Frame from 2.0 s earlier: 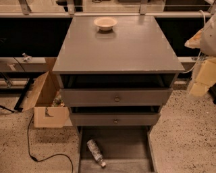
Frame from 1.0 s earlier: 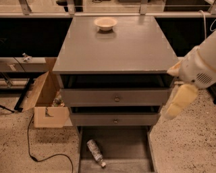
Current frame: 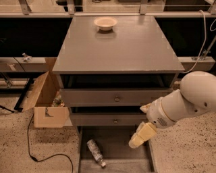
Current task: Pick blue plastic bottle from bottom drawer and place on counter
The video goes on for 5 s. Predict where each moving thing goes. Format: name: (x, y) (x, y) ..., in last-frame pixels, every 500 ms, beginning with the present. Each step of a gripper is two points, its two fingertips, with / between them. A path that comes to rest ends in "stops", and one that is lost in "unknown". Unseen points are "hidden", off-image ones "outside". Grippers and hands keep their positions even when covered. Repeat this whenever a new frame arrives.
robot gripper with yellow fingers: (140, 108)/(131, 146) (134, 117)/(125, 152) (125, 127)/(119, 159) (120, 131)/(114, 162) (120, 132)/(113, 162) (120, 135)/(110, 162) (120, 139)/(107, 162) (114, 139)/(101, 160) (112, 139)/(98, 158) (108, 142)/(94, 162) (104, 145)/(90, 164)

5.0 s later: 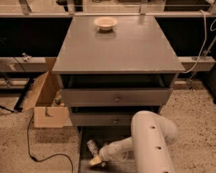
clear plastic bottle with blue-white label: (96, 153) (96, 152) (96, 151) (100, 148) (102, 147) (103, 147) (104, 147) (103, 144) (100, 139) (99, 133) (100, 128)
robot gripper with yellow fingers: (104, 145)/(90, 164) (101, 147)/(91, 160) (99, 148)/(93, 156) (104, 145)/(98, 153) (106, 143)/(101, 152) (106, 143)/(102, 153) (105, 142)/(102, 153) (104, 138)/(103, 152) (101, 132)/(101, 147) (99, 125)/(100, 142) (101, 119)/(102, 138)

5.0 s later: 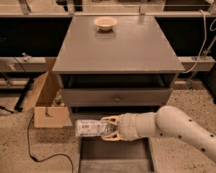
clear plastic bottle with blue-white label: (100, 128) (113, 110) (130, 82) (132, 76) (138, 56) (141, 42) (141, 35) (139, 35) (137, 35) (135, 36) (135, 37)
robot gripper with yellow fingers: (101, 119)/(102, 138) (115, 101)/(113, 121) (133, 73)/(128, 94) (135, 67)/(130, 88) (142, 49)/(137, 68) (147, 35)/(142, 53) (148, 29)/(142, 44) (145, 30)/(139, 43) (142, 30)/(136, 41) (140, 31)/(133, 42) (145, 26)/(134, 44)

